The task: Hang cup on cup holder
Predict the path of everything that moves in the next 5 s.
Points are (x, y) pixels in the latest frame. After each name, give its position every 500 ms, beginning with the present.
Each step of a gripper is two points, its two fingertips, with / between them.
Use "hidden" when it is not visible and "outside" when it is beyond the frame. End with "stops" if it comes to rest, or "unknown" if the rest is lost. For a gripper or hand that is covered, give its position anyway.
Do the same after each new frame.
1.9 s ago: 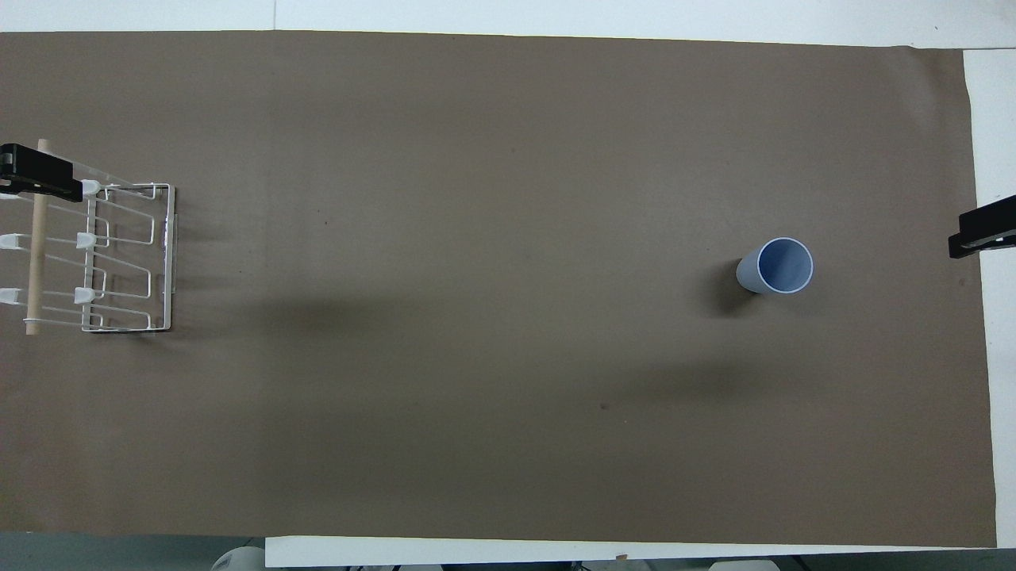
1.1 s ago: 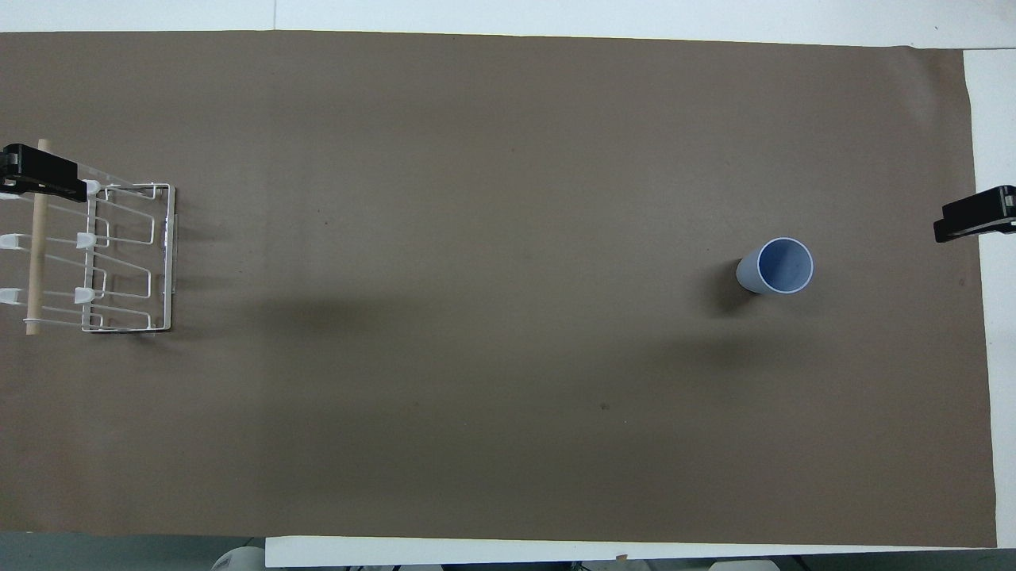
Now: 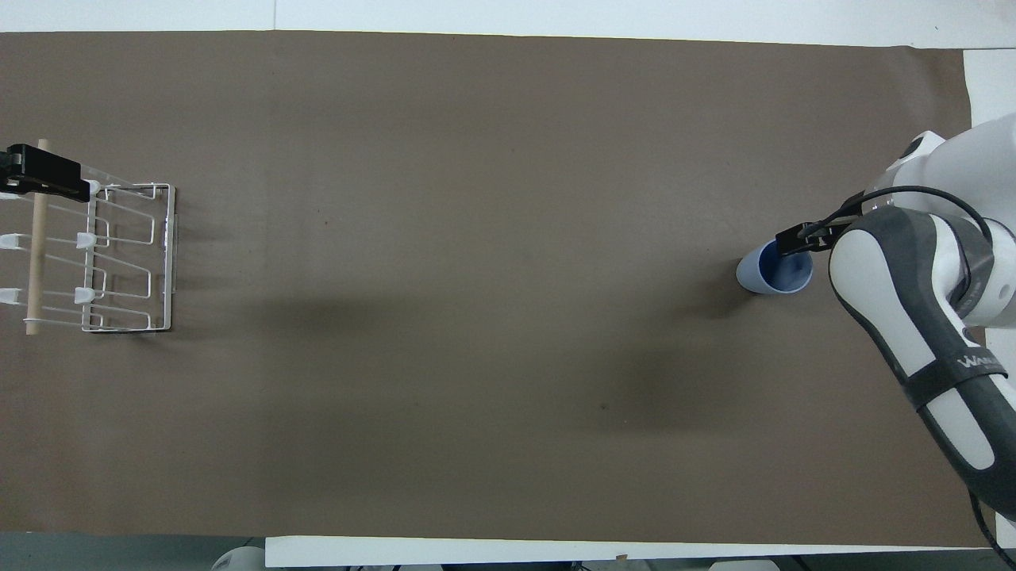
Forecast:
light blue cup: (775, 266) (775, 266) (774, 266) (762, 258) (668, 249) (568, 239) (542, 232) (538, 231) (531, 241) (521, 248) (518, 249)
robot's left gripper: (77, 190)/outside (78, 190)/outside (78, 190)/outside (79, 190)/outside (77, 190)/outside (70, 195)/outside (67, 188)/outside (241, 210)/(184, 264) (339, 186)/(327, 266) (433, 217)/(432, 294) (476, 229)/(480, 306)
robot's right gripper: (849, 241)/(791, 247) (836, 251)/(787, 258) (809, 260)/(799, 261) (798, 252)/(796, 253) (687, 250)/(685, 250) (593, 249)/(591, 248) (571, 247)/(569, 245) (570, 249)/(568, 247) (563, 257)/(561, 255) (550, 265)/(549, 263) (550, 266)/(548, 264)

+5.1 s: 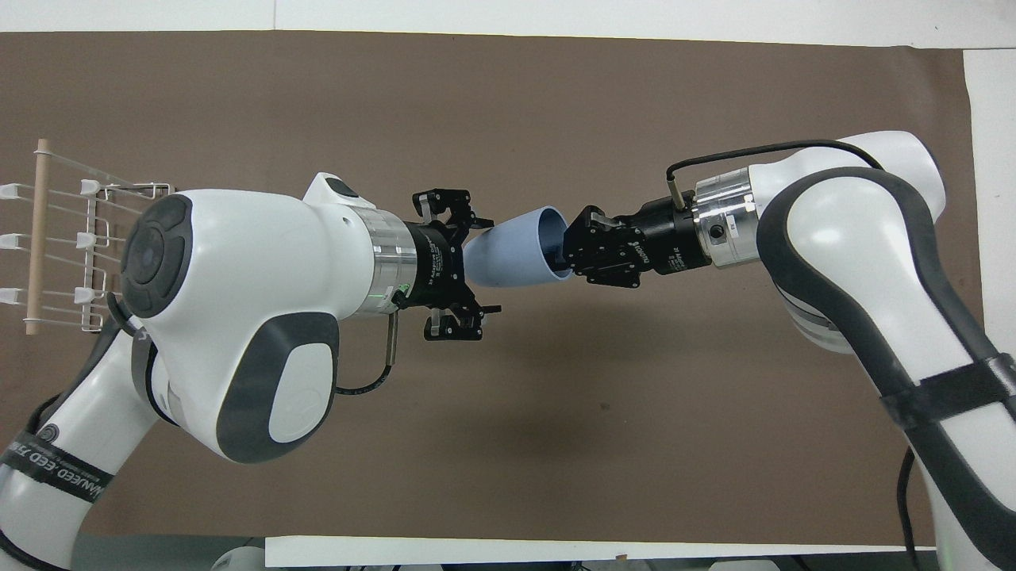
light blue cup: (518, 249) (518, 249) (528, 243) (530, 241) (494, 269) (298, 239) hidden hidden (22, 141) (33, 152) (46, 159)
robot's left gripper: (483, 225)/(489, 303) (501, 209)/(515, 283) (511, 216)/(524, 278) (514, 217)/(527, 276) (473, 246)/(481, 302) (284, 217)/(289, 270) (52, 154)/(55, 215) outside (13, 108)/outside (34, 130)/(3, 178) (48, 134)/(19, 182)
robot's right gripper: (550, 266)/(549, 264) (551, 265)/(549, 264) (555, 261)/(553, 259) (558, 263)/(552, 256) (653, 247)/(616, 216) (845, 242)/(780, 226) outside/(923, 237) outside/(954, 248) outside/(945, 255) stops

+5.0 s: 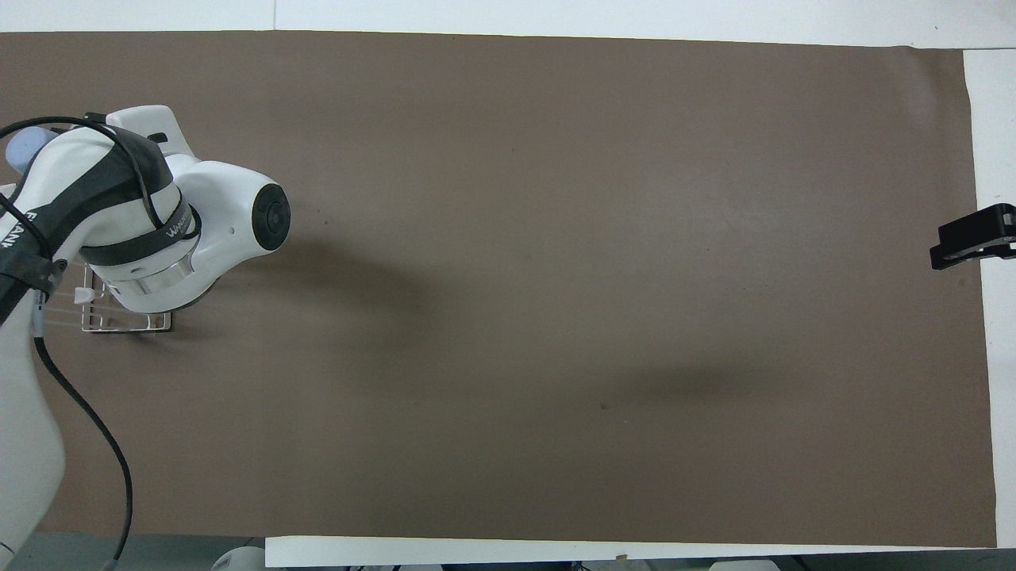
light blue cup: (46, 159) (48, 164) (57, 169) hidden (119, 201) stops
robot's left gripper: (47, 133)/(18, 181) (51, 138)/(24, 186) (62, 144)/(36, 191) (78, 148)/(47, 207) (81, 129)/(41, 190) (141, 142)/(89, 196) (142, 178)/(65, 207) (110, 207)/(22, 206) (94, 187)/(3, 186) (91, 198)/(2, 200) (90, 197)/(2, 201)

